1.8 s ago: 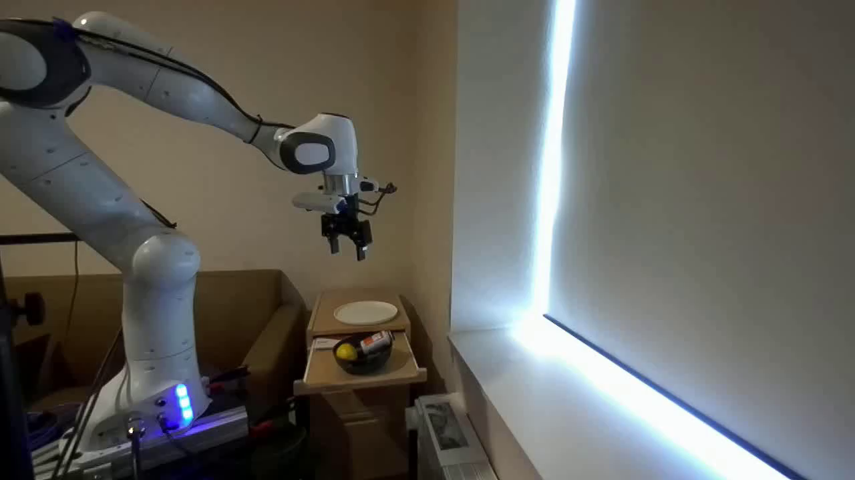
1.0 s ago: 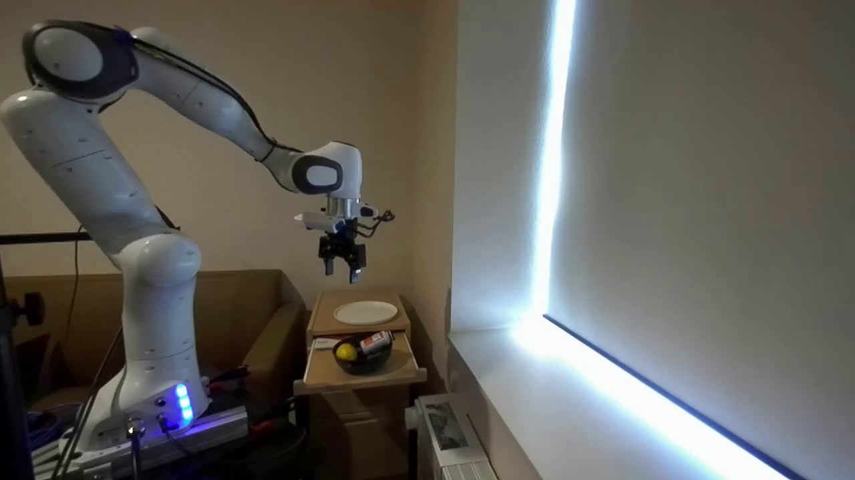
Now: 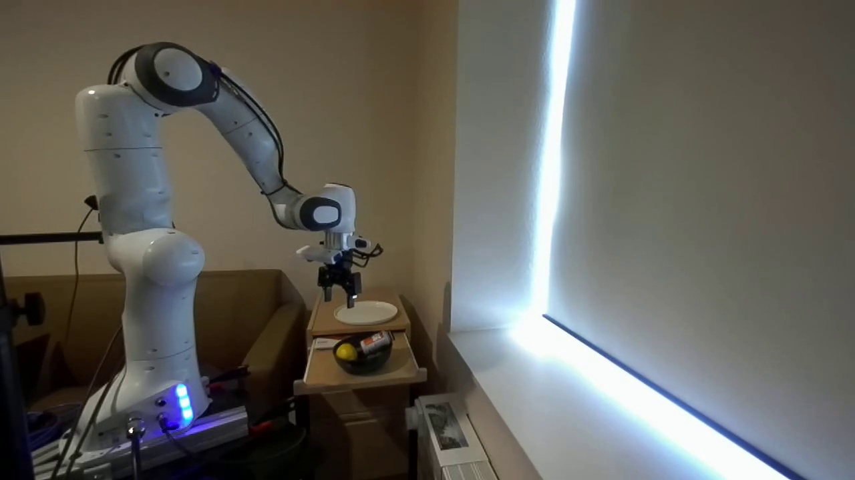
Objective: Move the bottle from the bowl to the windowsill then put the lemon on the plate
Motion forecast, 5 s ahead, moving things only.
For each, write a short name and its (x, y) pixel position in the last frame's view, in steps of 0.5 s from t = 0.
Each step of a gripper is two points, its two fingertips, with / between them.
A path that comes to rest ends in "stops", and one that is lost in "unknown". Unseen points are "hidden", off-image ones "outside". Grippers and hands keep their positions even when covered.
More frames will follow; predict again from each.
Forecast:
white bottle with dark cap: (375, 343) (375, 343) (375, 343) (375, 343) (375, 343) (375, 343) (375, 343) (375, 343) (375, 341) (380, 331) (420, 310)
gripper: (351, 306)/(329, 301) (354, 313)/(332, 311) (361, 313)/(344, 307) (372, 325)/(361, 317) (367, 337)/(358, 326) (378, 342)/(370, 331) (382, 344)/(374, 333) (382, 344)/(376, 335) (379, 343)/(375, 336) (382, 330)/(377, 324) (418, 314)/(414, 308)

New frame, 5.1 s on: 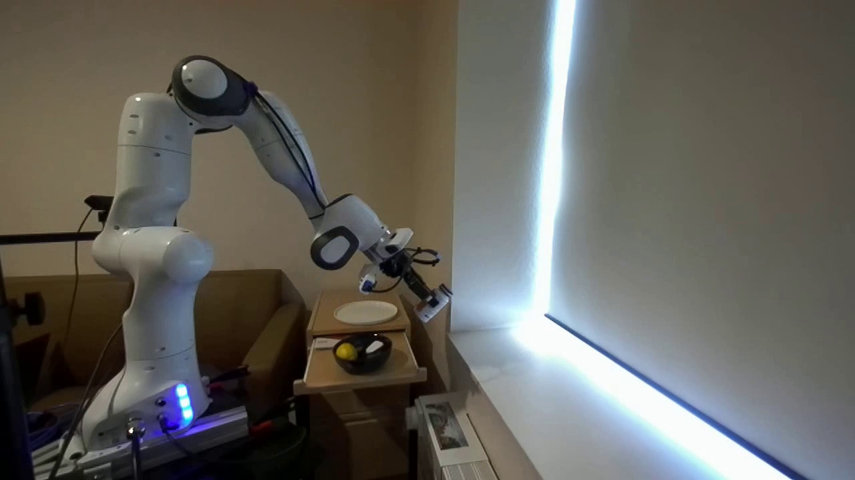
white bottle with dark cap: (433, 304) (447, 293) (459, 283) (494, 276) (494, 294) (500, 319) (508, 346) (508, 348) (505, 344) (507, 347) (510, 354)
gripper: (435, 304)/(431, 298) (448, 294)/(446, 285) (461, 279)/(458, 272) (494, 281)/(492, 275) (490, 299)/(489, 292) (511, 297)/(512, 290) (507, 349)/(511, 342) (506, 350)/(510, 342) (502, 343)/(506, 336) (504, 347)/(509, 340) (509, 350)/(516, 343)

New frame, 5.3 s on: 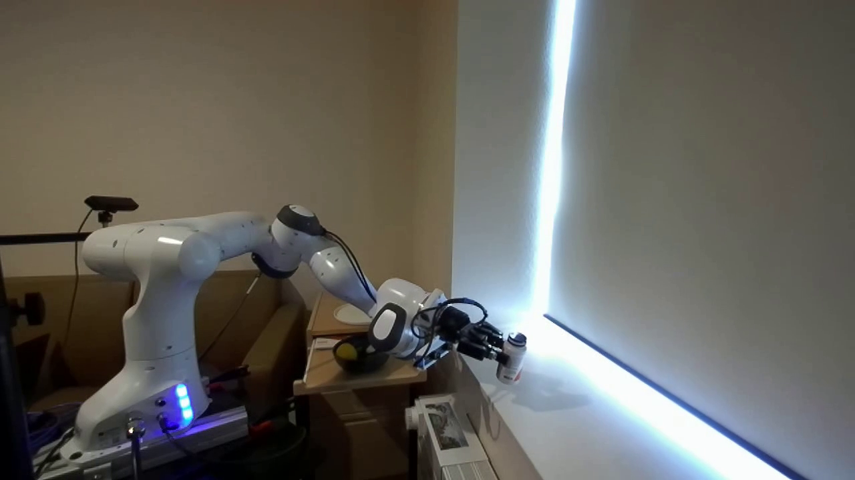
white bottle with dark cap: (512, 359) (510, 363) (508, 367) (508, 370) (509, 372) (509, 375) (514, 378) (518, 381) stops
gripper: (507, 357)/(514, 349) (506, 359)/(513, 352) (504, 368)/(510, 361) (503, 369)/(509, 362) (503, 383)/(511, 375) (505, 374)/(512, 365) (505, 367)/(512, 359) (519, 381)/(523, 374) stops

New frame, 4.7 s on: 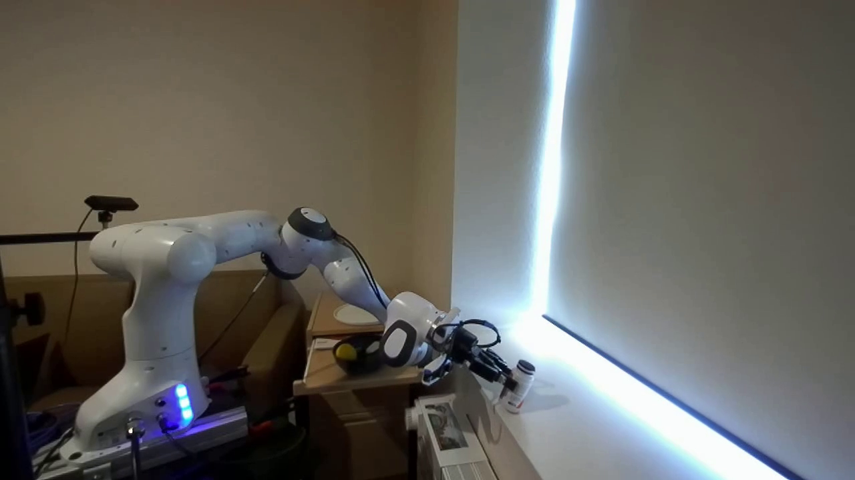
white bottle with dark cap: (518, 387) (517, 383) (515, 362) (513, 380) (509, 387) (504, 388) (500, 391) (496, 394) (493, 391) (492, 377) (493, 371)
gripper: (514, 383)/(517, 379) (515, 380)/(517, 376) (512, 360)/(514, 356) (511, 377)/(513, 373) (511, 381)/(514, 377) (509, 382)/(513, 376) (500, 385)/(509, 375) (502, 399)/(510, 391) (503, 399)/(511, 392) (499, 380)/(509, 372) (500, 378)/(511, 371)

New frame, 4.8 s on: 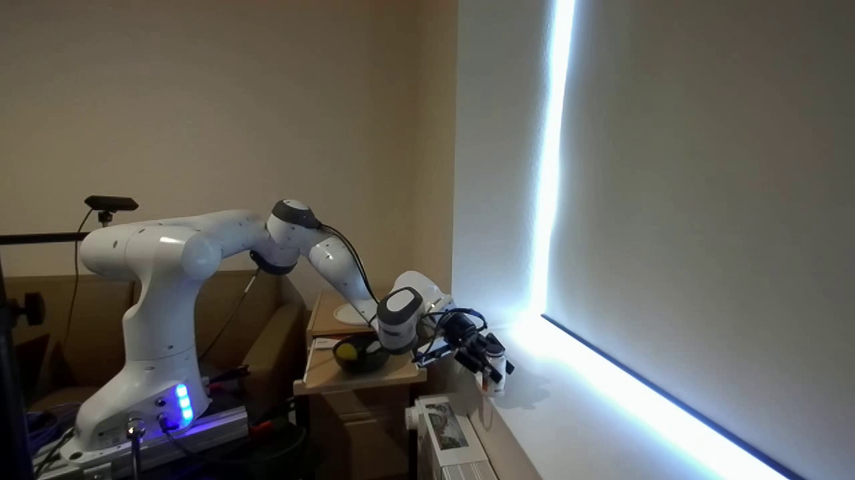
white bottle with dark cap: (493, 371) (493, 371) (493, 371) (501, 376) (509, 381) stops
gripper: (500, 376)/(511, 369) (498, 380)/(510, 374) (498, 380)/(511, 373) (504, 382)/(519, 376) (512, 389)/(527, 383) (506, 389)/(532, 380) (511, 382)/(530, 372) (504, 374)/(517, 368) (499, 353)/(501, 351) (483, 337)/(476, 331) (462, 343)/(449, 339)

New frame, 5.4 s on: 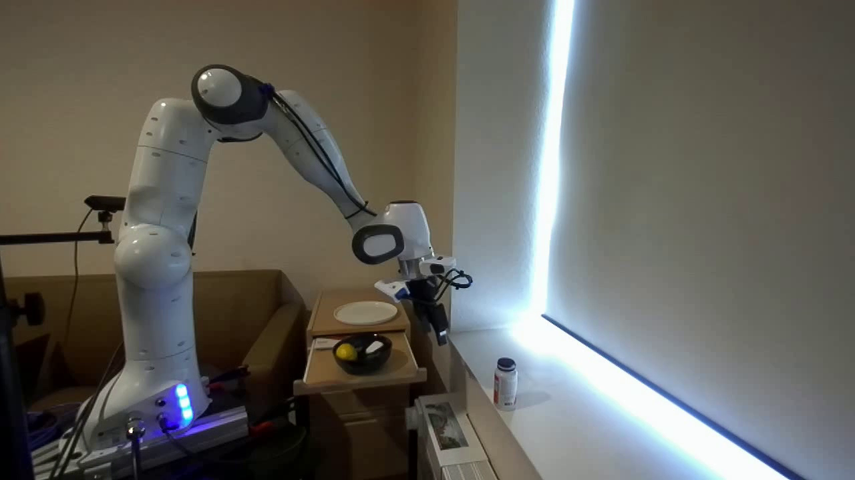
yellow lemon: (346, 352) (346, 352) (346, 352) (346, 352) (346, 352) (346, 352) (346, 352) (346, 352) (347, 349) (350, 326) (353, 303)
gripper: (444, 343)/(429, 333) (406, 334)/(387, 323) (395, 335)/(375, 323) (349, 340)/(328, 325) (350, 342)/(328, 328) (360, 349)/(339, 339) (358, 354)/(337, 344) (356, 356)/(338, 347) (356, 355)/(341, 348) (361, 331)/(346, 323) (356, 285)/(340, 280)

